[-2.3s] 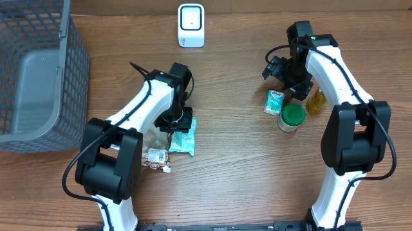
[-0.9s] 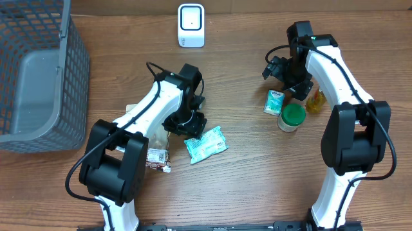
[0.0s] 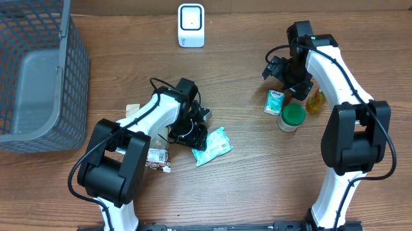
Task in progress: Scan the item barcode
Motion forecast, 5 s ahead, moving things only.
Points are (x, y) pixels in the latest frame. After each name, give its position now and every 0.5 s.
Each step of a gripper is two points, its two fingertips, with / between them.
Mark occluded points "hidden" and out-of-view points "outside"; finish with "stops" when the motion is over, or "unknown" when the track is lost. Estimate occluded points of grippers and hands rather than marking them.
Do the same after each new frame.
teal wipes packet: (212, 146) (216, 142) (224, 131) (230, 126) (219, 117) (202, 107) (198, 105) (204, 85) (194, 34) hidden hidden
robot's left gripper: (195, 147)/(205, 150) (203, 150)/(204, 150) (214, 129)/(214, 129) (218, 128)/(219, 129) (204, 121)/(205, 121) (190, 113)/(191, 113) (186, 112)/(187, 111) (196, 103)/(197, 103) (175, 12)/(176, 13) outside outside

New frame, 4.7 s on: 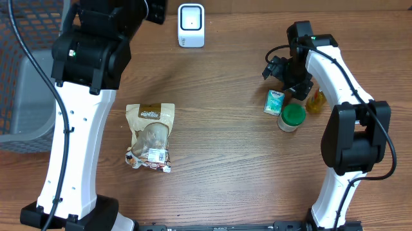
teal wipes packet: hidden hidden hidden (176, 8) (178, 12) (181, 19) (184, 23) hidden (206, 82) (250, 114) (254, 119)
robot's left gripper: outside outside outside/(178, 1) (174, 1)/(175, 1) (173, 11)/(173, 12) (177, 23)/(178, 23) (182, 27)/(183, 28) (186, 35)/(187, 36) (204, 86)/(205, 86) (245, 119)/(246, 119) (254, 135)/(272, 134)

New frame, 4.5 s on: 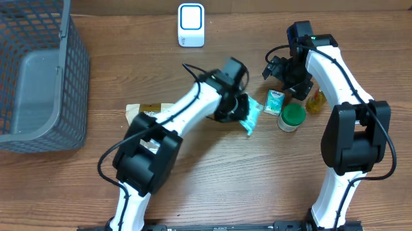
teal wipes packet: (250, 114) (254, 119) (259, 124) stops
brown and beige snack pouch: (150, 137) (150, 137) (150, 137) (150, 137) (150, 137) (162, 139) (173, 140) (176, 143) (195, 150) (209, 155) (210, 158)
robot's left gripper: (245, 119)/(246, 119) (254, 135)/(272, 134) (231, 132)/(252, 133) (154, 112)/(181, 115) (115, 131)/(143, 127) (132, 144)/(158, 137) (153, 142)/(176, 132) (160, 145)/(183, 138) (196, 145)/(217, 140) (206, 145)/(206, 145) (204, 149)/(204, 149)

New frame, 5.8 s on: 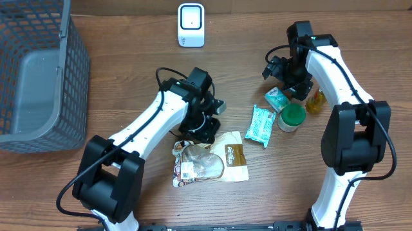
brown and beige snack pouch: (210, 160) (210, 160) (210, 160) (210, 160) (211, 159) (197, 155) (180, 151) (180, 151) (181, 152) (182, 152) (180, 147)
robot's left gripper: (213, 143)/(213, 143) (224, 164)/(224, 164) (225, 169)/(225, 169) (220, 173)/(221, 174) (214, 172)/(214, 173) (215, 155)/(215, 155) (187, 128)/(187, 128) (166, 131)/(192, 123) (162, 147)/(183, 140) (168, 152)/(185, 147) (161, 147)/(180, 133)

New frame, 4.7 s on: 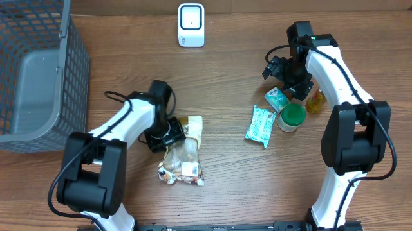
brown and beige snack pouch: (181, 150) (180, 145) (180, 143) (180, 143) (180, 143) (180, 143) (180, 143) (180, 143) (180, 147) (187, 131) (200, 136)
robot's left gripper: (166, 150)/(182, 142) (157, 153)/(181, 137) (153, 149)/(180, 135) (160, 149)/(189, 139) (160, 151)/(187, 140) (162, 150)/(186, 138) (166, 149)/(180, 141) (170, 147)/(178, 143) (173, 148)/(181, 144) (182, 128)/(190, 126) (200, 133)/(207, 130)

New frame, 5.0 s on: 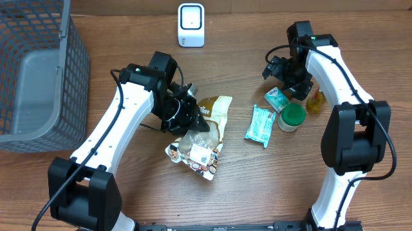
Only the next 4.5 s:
brown and beige snack pouch: (200, 136) (191, 136) (196, 131) (200, 137) (203, 139) stops
robot's left gripper: (200, 133)/(207, 130) (186, 136)/(194, 133) (183, 133)/(189, 128) (183, 145)/(197, 132) (180, 123)/(208, 120) (179, 126)/(204, 127) (176, 140)/(202, 140) (181, 131)/(208, 128) (183, 128)/(209, 126) (181, 126)/(206, 125)

